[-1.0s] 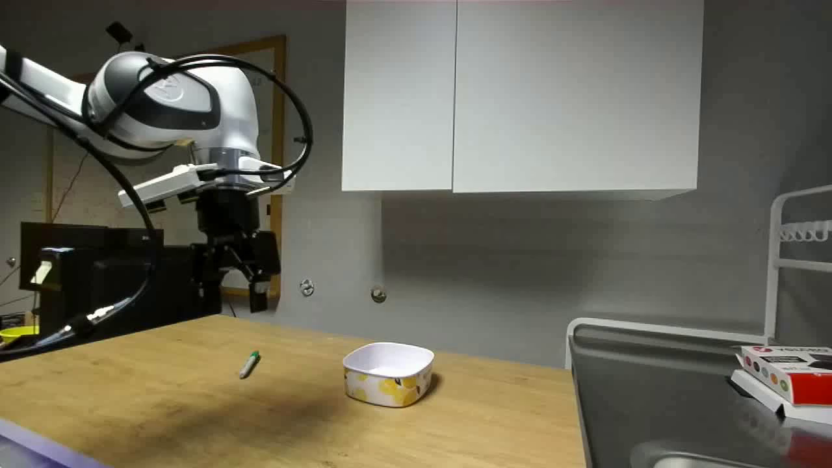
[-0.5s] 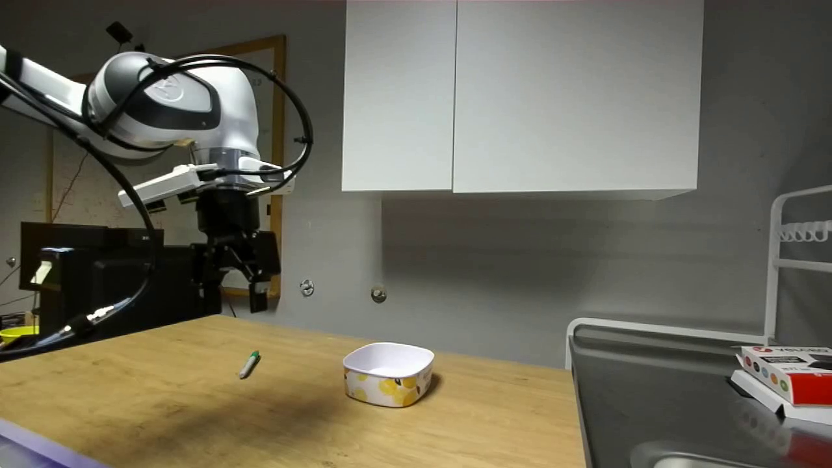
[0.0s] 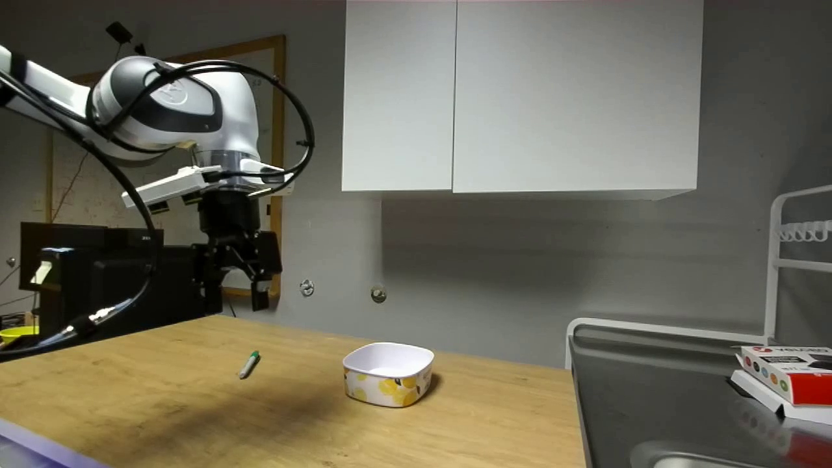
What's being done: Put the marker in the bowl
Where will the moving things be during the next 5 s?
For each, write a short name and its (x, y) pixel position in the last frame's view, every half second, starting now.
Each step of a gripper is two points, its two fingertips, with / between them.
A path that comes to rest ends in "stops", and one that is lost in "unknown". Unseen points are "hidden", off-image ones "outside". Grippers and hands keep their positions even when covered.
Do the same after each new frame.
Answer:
green-capped marker: (250, 365) (250, 365) (250, 365) (250, 365) (250, 365) (250, 365) (260, 363) (277, 342) (298, 308) (339, 285) (340, 306)
gripper: (258, 311)/(214, 314) (269, 296)/(224, 305) (263, 290)/(220, 299) (263, 315)/(221, 320) (277, 353)/(237, 353) (277, 371)/(239, 369) (266, 372)/(249, 371) (274, 357)/(266, 357) (298, 316)/(291, 317) (345, 289)/(337, 291) (347, 310)/(339, 310)

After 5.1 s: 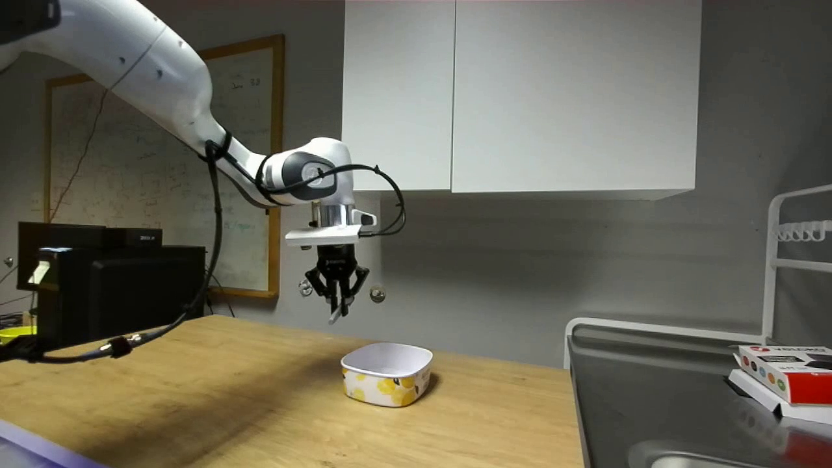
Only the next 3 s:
green-capped marker: (339, 309) (338, 348) (352, 350) (367, 321) (383, 322) (389, 345) (392, 371)
gripper: (345, 315)/(337, 315) (343, 354)/(336, 353) (358, 359)/(350, 358) (372, 326)/(364, 326) (391, 324)/(383, 325) (391, 356)/(383, 356) (399, 361)/(371, 361)

